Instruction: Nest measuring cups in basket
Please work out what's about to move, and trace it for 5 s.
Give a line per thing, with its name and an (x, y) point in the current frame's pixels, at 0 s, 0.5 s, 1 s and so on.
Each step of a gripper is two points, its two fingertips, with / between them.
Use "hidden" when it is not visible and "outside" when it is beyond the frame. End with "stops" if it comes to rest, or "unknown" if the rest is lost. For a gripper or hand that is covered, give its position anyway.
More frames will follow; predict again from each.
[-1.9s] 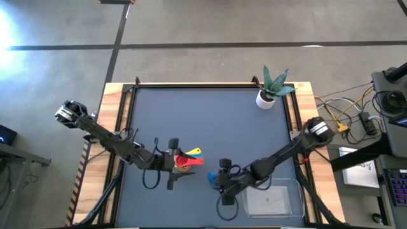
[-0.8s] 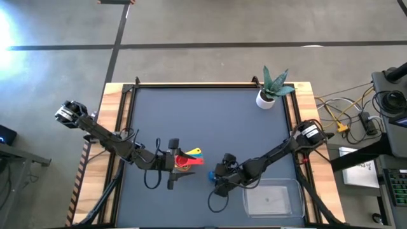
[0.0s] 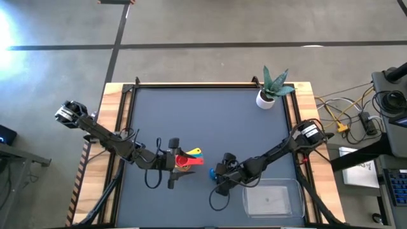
blue measuring cup: (217, 178) (216, 177) (216, 169) (217, 170) (216, 170) (213, 169) (205, 165) (199, 159) (196, 149) (196, 146) (196, 146)
robot's left gripper: (196, 159)/(195, 171) (196, 160)/(195, 173) (199, 163)/(197, 175) (208, 159)/(208, 171) (210, 158)/(210, 164) (209, 162)/(209, 162) (200, 156)/(200, 157) (191, 154)/(191, 155) (191, 144)/(191, 144) stops
robot's right gripper: (214, 177)/(216, 170) (210, 178)/(212, 169) (211, 170)/(209, 162) (211, 169)/(209, 162) (211, 169)/(209, 162) (212, 170)/(209, 160) (208, 163)/(208, 151) (208, 153)/(210, 140) (207, 155)/(211, 145) (205, 150)/(209, 141) (207, 146)/(208, 142)

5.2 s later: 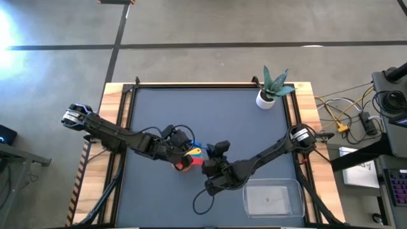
blue measuring cup: (196, 146) (199, 148) (202, 147) stops
stack of multicolored measuring cups: (188, 160) (188, 160) (188, 160) (188, 160) (188, 160) (188, 160) (188, 160) (187, 160) (187, 160) (184, 174) (184, 176)
robot's left gripper: (192, 142)/(193, 143) (192, 144)/(193, 146) (193, 146)/(193, 146) (193, 146)/(193, 146) (193, 146)/(193, 146) (193, 146)/(193, 146) (192, 147)/(192, 147) (188, 149)/(188, 149) (186, 146)/(186, 146) (191, 164)/(191, 164) (192, 157)/(192, 157)
robot's right gripper: (207, 146)/(208, 143) (207, 147)/(207, 147) (209, 146)/(209, 146) (212, 146)/(212, 145) (214, 147)/(214, 145) (208, 148)/(209, 143) (208, 146)/(209, 141) (210, 146)/(211, 141) (212, 143)/(213, 138) (215, 138)/(217, 133) (212, 144)/(213, 139)

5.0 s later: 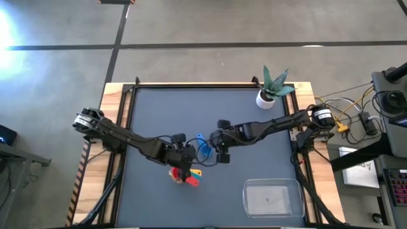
blue measuring cup: (205, 146) (205, 145) (204, 146) (203, 147) (200, 153) (199, 154) (197, 154) (195, 154) stops
robot's left gripper: (192, 157)/(192, 157) (190, 152)/(190, 152) (185, 148)/(185, 148) stops
robot's right gripper: (212, 144)/(213, 139) (208, 149)/(208, 144) (215, 140)/(216, 135) (209, 148)/(210, 143) (206, 162)/(206, 157) (205, 149)/(203, 143) (205, 148)/(200, 138) (205, 150)/(199, 139) (198, 156)/(192, 145) (201, 156)/(195, 145) (201, 154)/(199, 148)

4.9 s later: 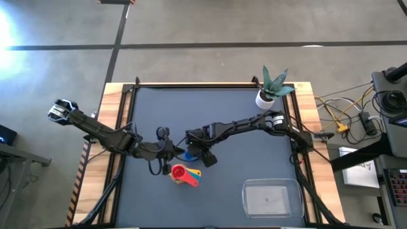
blue measuring cup: (192, 154) (194, 151) (192, 155) (187, 166) (185, 172) stops
robot's left gripper: (185, 152)/(185, 152) (185, 148)/(185, 148) (177, 141)/(177, 141) (176, 144)/(176, 144) stops
robot's right gripper: (201, 154)/(197, 148) (205, 152)/(204, 147) (201, 155)/(200, 149) (189, 171)/(189, 165) (188, 175)/(188, 169) (189, 175)/(189, 169) (189, 177)/(189, 169) (188, 183)/(187, 170) (188, 181)/(188, 164) stops

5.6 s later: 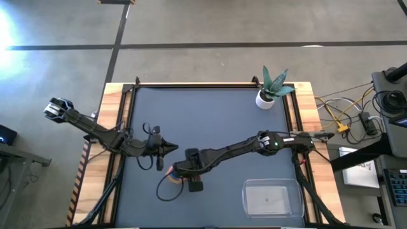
blue measuring cup: (183, 174) (183, 173) (184, 172) (185, 172) (188, 172) (213, 174) (248, 182) (264, 190) (266, 194) (267, 200) (267, 204)
stack of multicolored measuring cups: (181, 175) (182, 174) (182, 174) (184, 173) (186, 174) (210, 176) (244, 184) (261, 192) (263, 196) (263, 201) (263, 205)
robot's right gripper: (191, 175)/(190, 168) (190, 173)/(190, 167) (195, 172)/(194, 167) (198, 173)/(197, 167) (199, 174)/(198, 168) (216, 172)/(216, 166) (256, 189)/(256, 182) (274, 199)/(274, 193) (276, 202)/(275, 196) (276, 206)/(276, 199) (278, 210)/(278, 200)

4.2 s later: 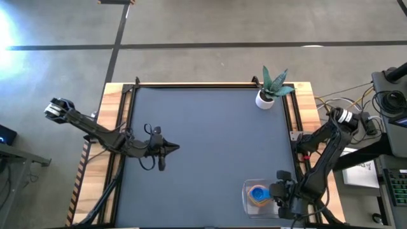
blue measuring cup: (265, 195) (268, 204) stops
stack of multicolored measuring cups: (263, 197) (264, 204) stops
robot's left gripper: (179, 147)/(179, 147) (181, 149)/(181, 149) (182, 150)/(182, 150) (170, 151)/(170, 151) (151, 137)/(151, 137) (142, 120)/(142, 121) (151, 128)/(151, 128) (155, 136)/(155, 136) (157, 143)/(157, 143) stops
robot's right gripper: (275, 203)/(275, 196) (276, 211)/(276, 203) (267, 209)/(265, 199) (253, 200)/(253, 199) (258, 166)/(258, 166) (276, 139)/(276, 139) (273, 144)/(273, 144) (271, 160)/(271, 160) (271, 166)/(271, 166) stops

